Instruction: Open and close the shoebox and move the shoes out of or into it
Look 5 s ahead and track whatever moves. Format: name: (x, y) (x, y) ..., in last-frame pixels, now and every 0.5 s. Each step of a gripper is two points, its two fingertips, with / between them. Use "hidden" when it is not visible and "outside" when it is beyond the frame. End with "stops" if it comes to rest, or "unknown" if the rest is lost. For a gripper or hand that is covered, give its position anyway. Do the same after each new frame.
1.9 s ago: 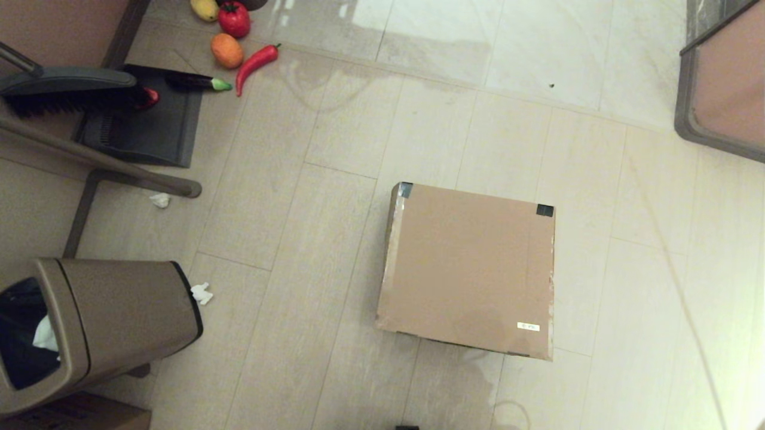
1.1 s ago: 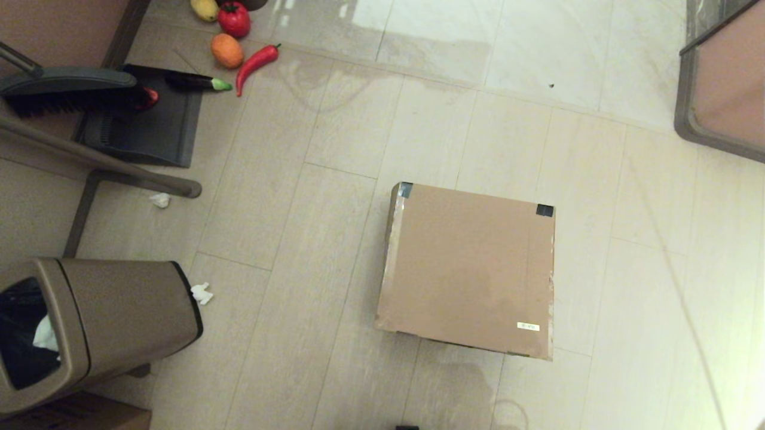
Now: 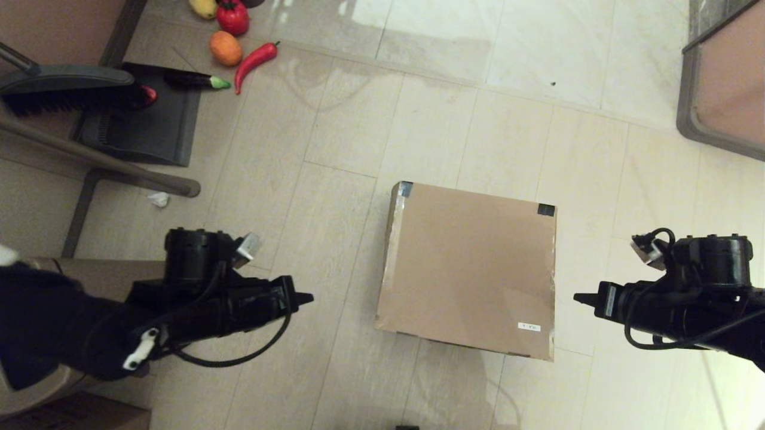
brown cardboard shoebox: (466, 270) (466, 270) (466, 270) (466, 270) (465, 269) (464, 269) (464, 269) (468, 269) (473, 269) (476, 261) (480, 253)
robot's left gripper: (304, 303)/(305, 303) (347, 279)/(348, 279) (354, 278)/(355, 278) (363, 281)/(364, 281) (364, 287)/(365, 287) (370, 290)/(371, 290) (365, 289)/(367, 288) (365, 292)/(366, 291) (362, 287)/(363, 286) (355, 275)/(356, 275) (340, 267)/(342, 267)
robot's right gripper: (578, 295)/(579, 296) (576, 314)/(578, 315) (559, 321)/(561, 321) (547, 328)/(548, 328) (532, 322)/(533, 322) (531, 311)/(532, 312) (537, 311)/(538, 311) (542, 308)/(543, 309) (552, 307)/(552, 308) (572, 297)/(572, 299) (580, 290)/(580, 292)

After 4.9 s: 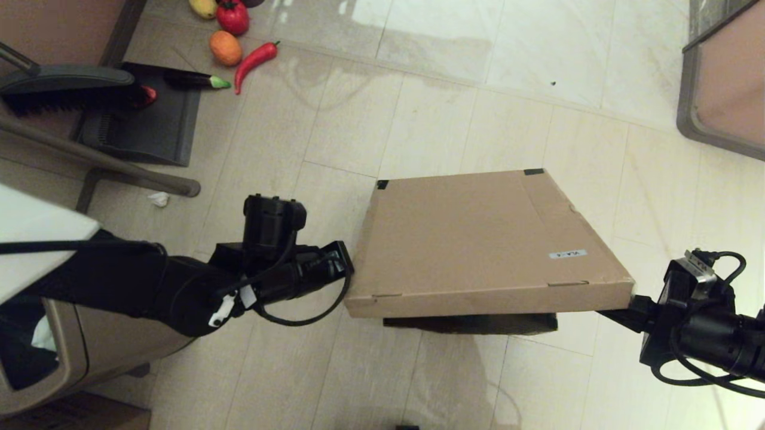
brown cardboard shoebox: (478, 256) (486, 247) (492, 236) (486, 210) (480, 185) (469, 161) (463, 153) (455, 149) (440, 154) (436, 167) (436, 167)
dark blue left-foot slipper: hidden hidden (432, 252) (434, 241) (436, 229) stops
dark blue right-foot slipper: hidden hidden (479, 249) (480, 232) (480, 216) (480, 207) stops
robot's left gripper: (345, 268)/(346, 267) (327, 265)/(328, 264) (320, 269)/(321, 268) (313, 283)/(314, 282) (314, 287)/(316, 287) (308, 298)/(310, 298) (292, 319)/(294, 319) (287, 327)/(288, 326) (278, 338)/(280, 338) (272, 351)/(273, 350) (279, 355)/(281, 355)
robot's right gripper: (579, 292)/(579, 294) (581, 279)/(581, 281) (572, 220)/(571, 222) (560, 163)/(559, 165) (576, 119)/(575, 121) (520, 54)/(519, 57) (440, 106)/(440, 108) (416, 145)/(416, 146) (421, 114)/(422, 115) (465, 135)/(466, 135) (588, 143)/(589, 143)

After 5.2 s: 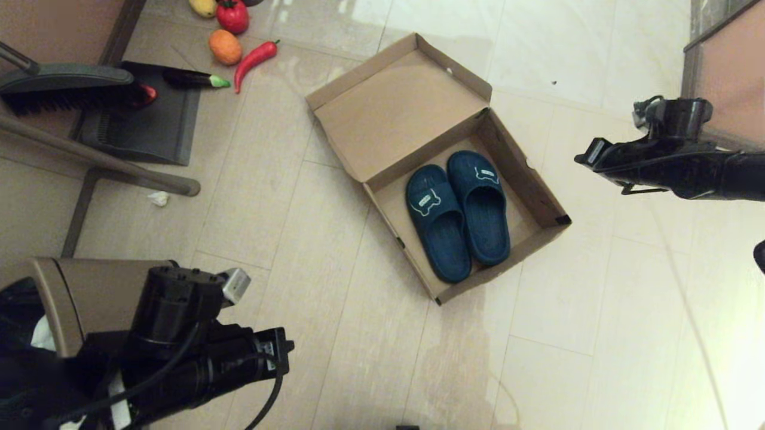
brown cardboard shoebox: (436, 167) (434, 168) (425, 177) (422, 180) (412, 181) (399, 182) (398, 183) (398, 183) (398, 183) (393, 185) (387, 186)
dark blue left-foot slipper: (438, 223) (434, 224) (414, 234) (409, 237) (397, 237) (381, 238) (379, 239) (379, 239) (379, 239) (373, 239) (367, 239)
dark blue right-foot slipper: (480, 207) (477, 209) (459, 226) (454, 231) (442, 233) (425, 237) (423, 239) (423, 239) (423, 239) (417, 241) (411, 242)
robot's left gripper: (284, 345)/(285, 345) (283, 335)/(285, 335) (293, 300)/(295, 299) (294, 294)/(295, 294) (301, 295)/(302, 294) (314, 303)/(316, 303) (309, 294)/(310, 293) (326, 279)/(328, 278) (335, 276)/(337, 276) (365, 265)/(366, 265) (357, 259)/(358, 260)
robot's right gripper: (579, 157)/(580, 157) (538, 187)/(539, 187) (534, 238)/(535, 238) (546, 269)/(547, 270) (530, 248)/(531, 248) (493, 274)/(495, 274) (513, 269)/(515, 269) (452, 279)/(453, 280) (503, 264)/(505, 265) (493, 282)/(494, 283) (482, 293)/(483, 294)

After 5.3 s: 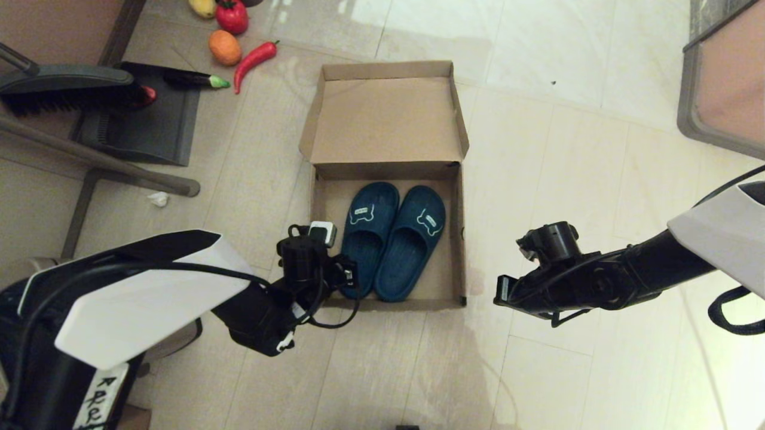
dark blue left-foot slipper: (367, 239) (371, 240) (378, 243) (384, 245) (382, 244) (379, 244) (374, 243) (364, 241) (357, 239) stops
dark blue right-foot slipper: (411, 242) (414, 242) (421, 243) (427, 245) (425, 245) (422, 245) (418, 245) (409, 246) stops
robot's left gripper: (343, 259)/(347, 260) (340, 240)/(366, 245) (359, 242)/(394, 252) (356, 244)/(395, 255) (357, 246)/(399, 259) (357, 246)/(401, 259) (358, 255)/(402, 270) (349, 253)/(392, 266) (347, 256)/(389, 269) (357, 243)/(398, 255) (363, 239)/(403, 250)
robot's right gripper: (493, 300)/(495, 301) (495, 307)/(496, 308) (499, 308)/(501, 309) (501, 309)/(502, 309) (482, 311)/(483, 311) (518, 306)/(519, 307) (488, 284)/(489, 284) (463, 289)/(465, 290) (454, 291)/(455, 292) (463, 290)/(465, 291) (472, 291)/(473, 291)

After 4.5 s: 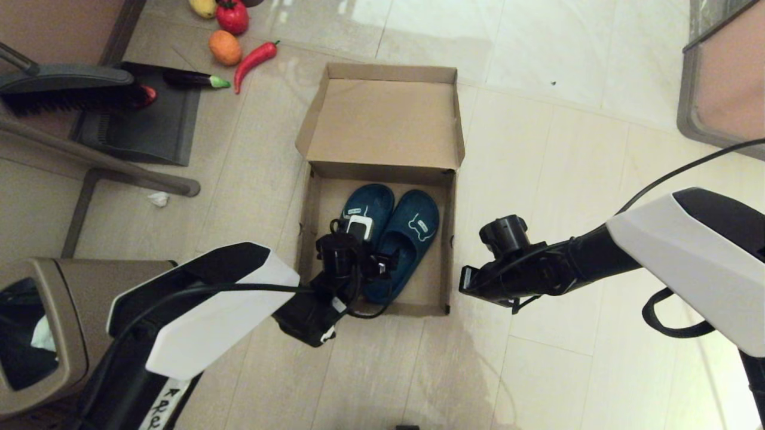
brown cardboard shoebox: (380, 190) (380, 190) (378, 188) (377, 185) (367, 181) (364, 179) (363, 183) (376, 187) (386, 190) (386, 190) (394, 193)
dark blue left-foot slipper: (357, 239) (357, 239) (356, 237) (355, 235) (347, 232) (345, 229) (347, 231) (340, 228) (328, 223) (278, 206) (243, 199)
dark blue right-foot slipper: (403, 246) (403, 246) (401, 244) (399, 241) (391, 237) (391, 235) (397, 238) (396, 235) (389, 229) (341, 206) (306, 196)
robot's left gripper: (358, 242)/(399, 254) (364, 239)/(404, 249) (363, 230)/(403, 238) (361, 225)/(395, 232) (368, 224)/(381, 227) (373, 221)/(380, 223) (380, 221)/(386, 223) (392, 219)/(399, 221) (366, 204)/(374, 206) (315, 183)/(323, 184) (277, 176)/(285, 177)
robot's right gripper: (464, 290)/(465, 290) (472, 291)/(473, 292) (474, 289)/(476, 290) (475, 288)/(476, 288) (474, 288)/(475, 288) (475, 285)/(476, 286) (482, 282)/(483, 282) (496, 271)/(497, 271) (477, 242)/(478, 243) (447, 238)/(448, 239) (449, 248)/(450, 248)

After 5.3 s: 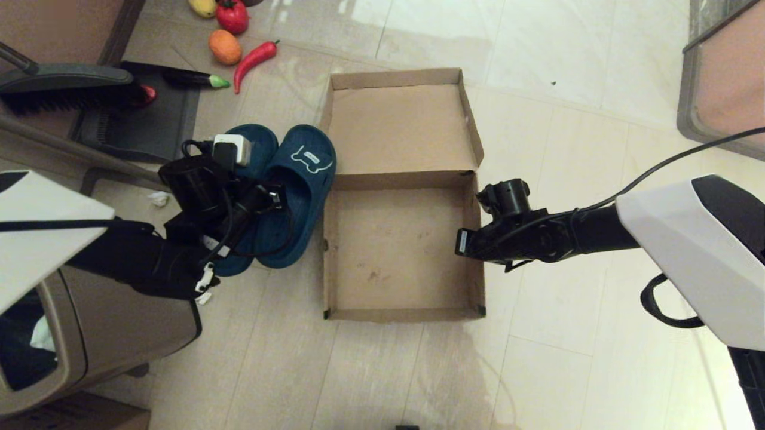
brown cardboard shoebox: (403, 196) (422, 201) (427, 203) (427, 203) (427, 203) (427, 203) (427, 203) (427, 203) (427, 203) (430, 206) (436, 214)
dark blue left-foot slipper: (233, 199) (231, 209) (228, 233) (241, 247) (253, 261) stops
dark blue right-foot slipper: (294, 196) (288, 203) (280, 228) (285, 236) (291, 244) stops
robot's left gripper: (269, 179)/(277, 180) (261, 188)/(268, 189) (257, 215)/(264, 215) (258, 230)/(282, 231) (257, 249)/(292, 252) (257, 276)/(295, 279) (246, 267)/(290, 271) (278, 230)/(320, 237) (310, 218)/(318, 219) (333, 211)/(334, 211) (345, 210)/(347, 210)
robot's right gripper: (461, 247)/(462, 247) (486, 253)/(488, 254) (496, 256)/(498, 256) (496, 253)/(498, 253) (506, 252)/(507, 252) (510, 251)/(511, 251) (532, 223)/(533, 224) (553, 235)/(554, 236) (535, 251)/(536, 251) (523, 287)/(524, 287) (517, 321)/(518, 321)

